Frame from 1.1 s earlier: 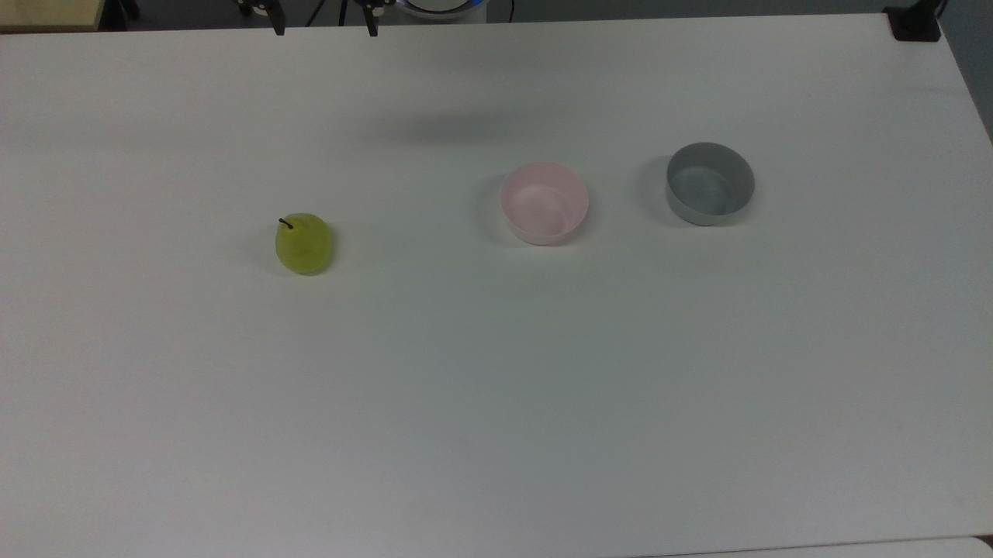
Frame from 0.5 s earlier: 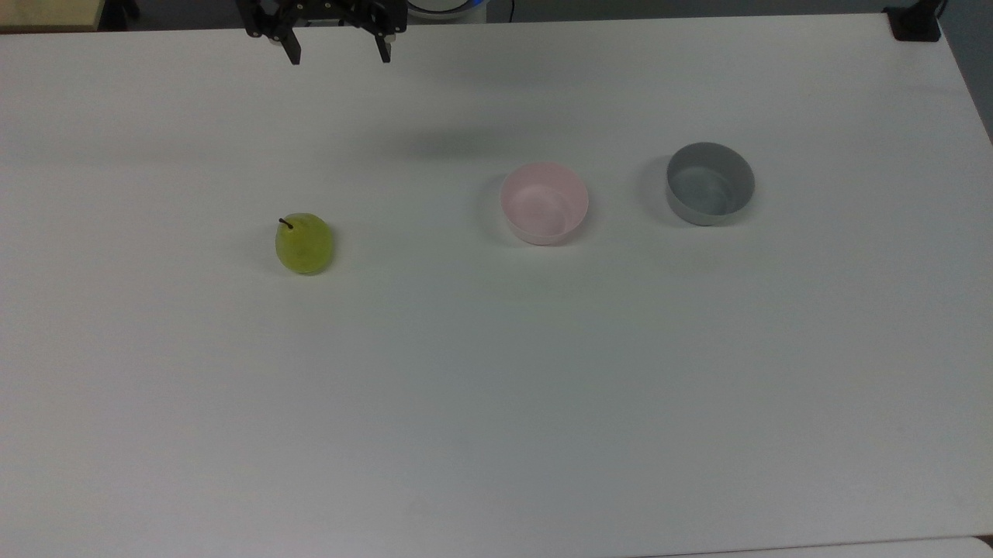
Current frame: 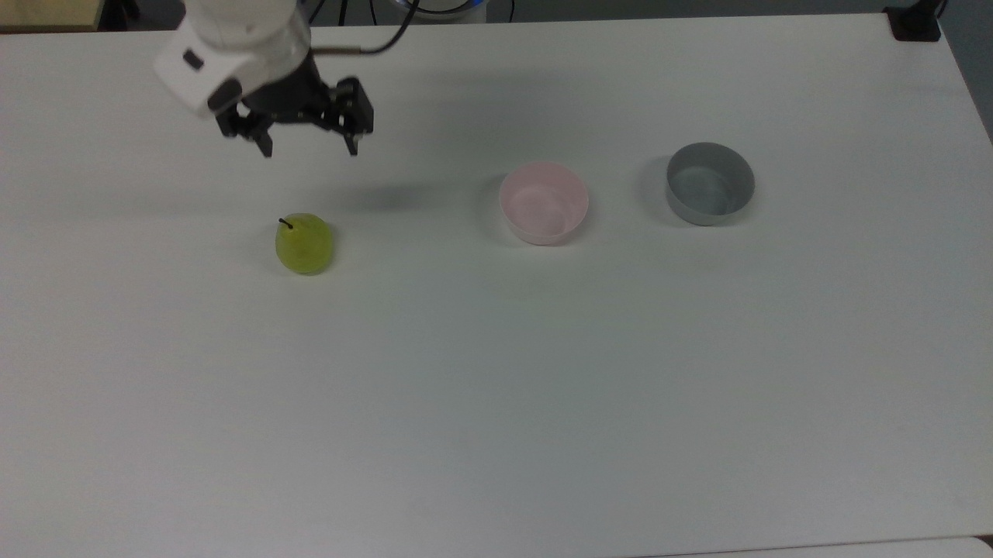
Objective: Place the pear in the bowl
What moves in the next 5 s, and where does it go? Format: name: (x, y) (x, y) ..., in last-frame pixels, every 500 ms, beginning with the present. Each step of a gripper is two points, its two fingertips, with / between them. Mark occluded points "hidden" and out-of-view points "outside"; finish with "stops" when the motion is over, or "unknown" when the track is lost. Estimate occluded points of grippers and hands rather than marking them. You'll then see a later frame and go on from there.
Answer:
green pear: (306, 243) (306, 243) (306, 243) (300, 240) (319, 183) (519, 166) (574, 169) (550, 189) (542, 206) stops
black robot gripper: (267, 157)/(354, 155) (246, 218)/(326, 217) (262, 250)/(336, 247) (271, 246)/(327, 246) (286, 189)/(348, 188) (489, 175)/(550, 164) (548, 180)/(603, 167) (525, 199)/(578, 187) (516, 214)/(577, 201) (489, 195)/(562, 183) (404, 133)/(488, 128)

